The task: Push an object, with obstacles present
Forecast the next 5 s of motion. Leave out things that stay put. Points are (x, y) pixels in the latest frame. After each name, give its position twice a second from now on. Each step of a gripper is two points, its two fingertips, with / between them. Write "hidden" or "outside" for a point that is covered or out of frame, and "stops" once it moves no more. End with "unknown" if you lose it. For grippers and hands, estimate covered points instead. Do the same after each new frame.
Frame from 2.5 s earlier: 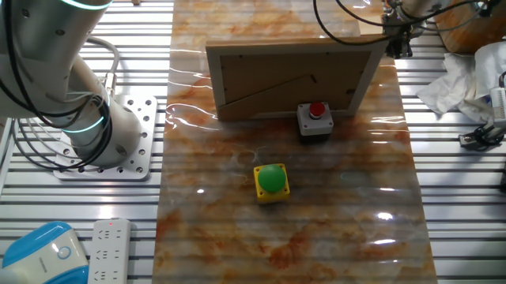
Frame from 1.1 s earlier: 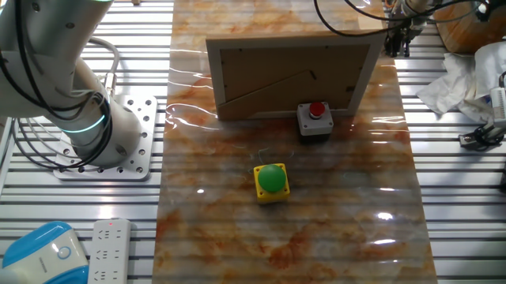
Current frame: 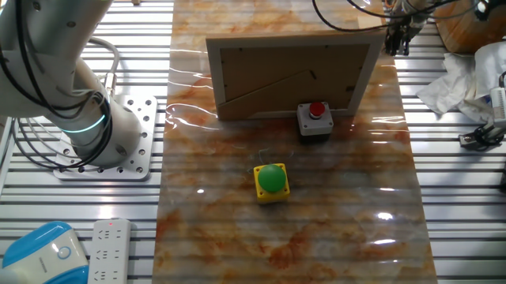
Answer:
light wooden block: (368, 30) (368, 30) (368, 30) (368, 30) (368, 30) (368, 30) (366, 29) (362, 28) (355, 27) (345, 26) (336, 25)
gripper: (386, 55)/(386, 55) (387, 50)/(387, 50) (388, 48)/(388, 48) (387, 45)/(387, 45) (386, 43)/(386, 43) (384, 41)/(384, 41) (381, 41)/(381, 41) (373, 40)/(373, 40) (363, 40)/(363, 40) (353, 41)/(353, 41) (346, 42)/(346, 42)

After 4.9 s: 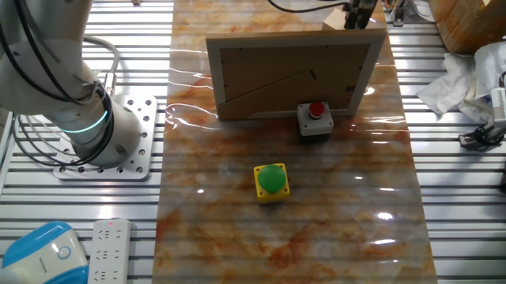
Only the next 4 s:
light wooden block: (337, 25) (330, 24) (323, 24) (317, 24) stops
gripper: (348, 42)/(348, 42) (340, 42)/(340, 42) (334, 41)/(334, 41) (326, 41)/(326, 41) (322, 42)/(322, 42) (322, 43)/(322, 43) stops

